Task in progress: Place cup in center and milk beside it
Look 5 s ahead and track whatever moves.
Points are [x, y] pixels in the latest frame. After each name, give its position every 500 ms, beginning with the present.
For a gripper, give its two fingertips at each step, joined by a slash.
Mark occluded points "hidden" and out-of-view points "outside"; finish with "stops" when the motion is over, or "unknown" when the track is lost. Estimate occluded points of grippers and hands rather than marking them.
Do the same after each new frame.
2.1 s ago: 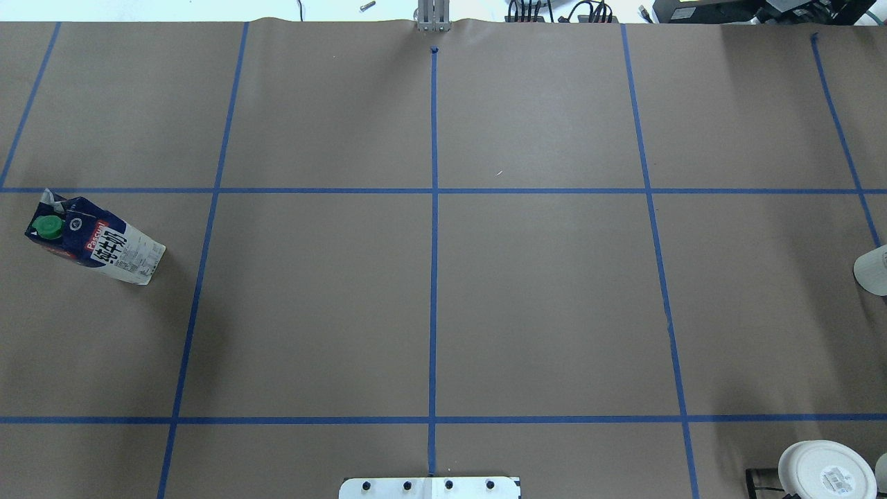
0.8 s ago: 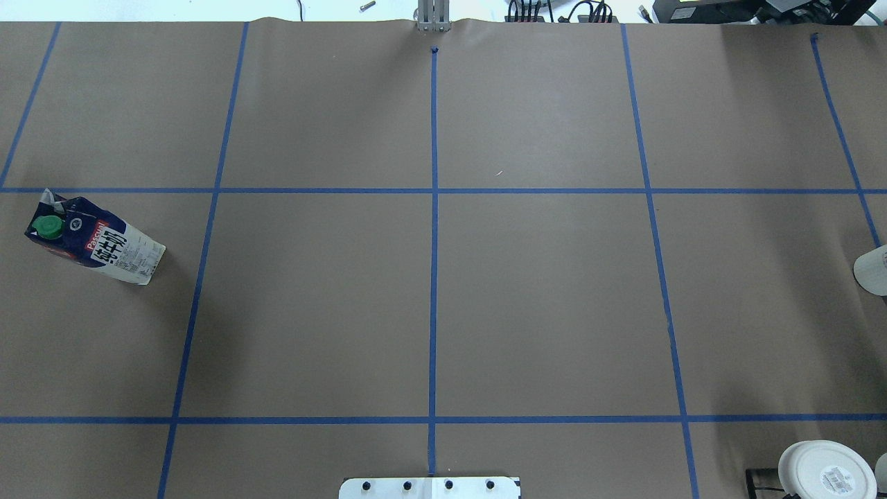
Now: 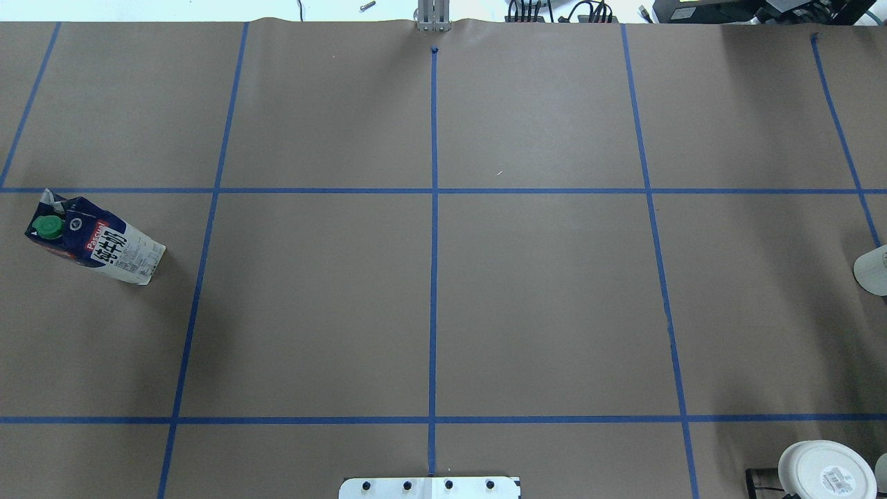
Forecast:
white mug: [880, 269] [880, 269] [879, 268] [877, 264] [818, 243] [685, 200] [555, 207] [440, 261] [428, 277] stops
robot's right gripper: outside outside outside outside outside [766, 160]/[768, 159] [550, 193]/[552, 193] [462, 255]/[465, 255] [449, 273]/[452, 273] [439, 263]/[461, 263] [452, 185]/[510, 185]

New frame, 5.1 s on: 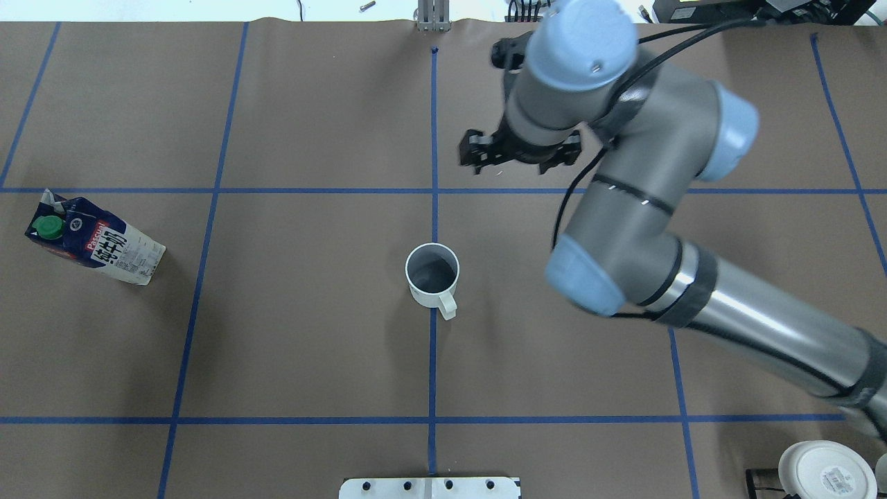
blue and white milk carton: [94, 240] [94, 240] [94, 240] [94, 240] [94, 240] [94, 240] [119, 241] [200, 241] [280, 241] [345, 243] [360, 249]
robot's left gripper: outside outside outside outside/[25, 182] [24, 192]/[81, 202] [45, 211]/[99, 224] [70, 218]/[97, 225] [95, 198]/[123, 203] [222, 188]/[249, 186] [330, 226]/[358, 223] [348, 241]/[377, 239]
robot's right gripper: [476, 173]/[535, 172] [710, 114]/[764, 98] outside outside outside outside outside stops

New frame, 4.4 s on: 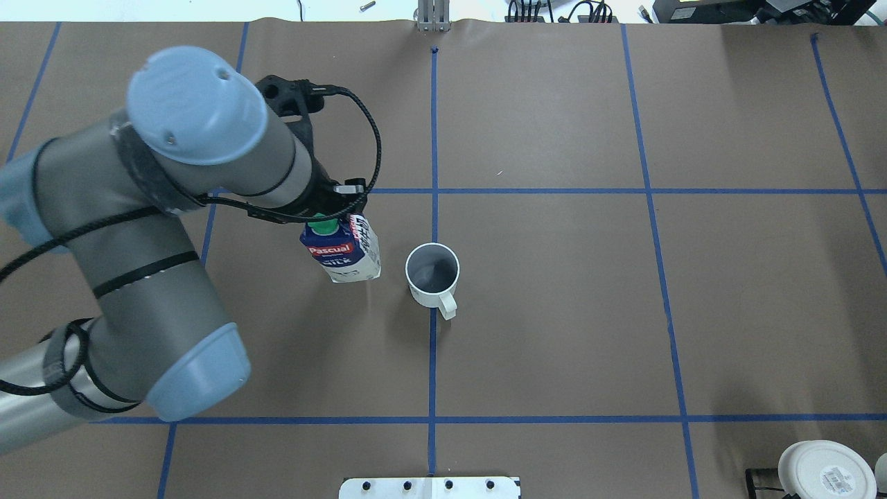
blue and white milk carton: [342, 241] [356, 247] [370, 254] [377, 256] stops
robot's left gripper: [313, 218]/[342, 215] [348, 240]/[376, 238] [354, 240]/[382, 238] [353, 238]/[386, 236] [315, 217]/[379, 220] [166, 131]/[230, 154] outside outside outside stops

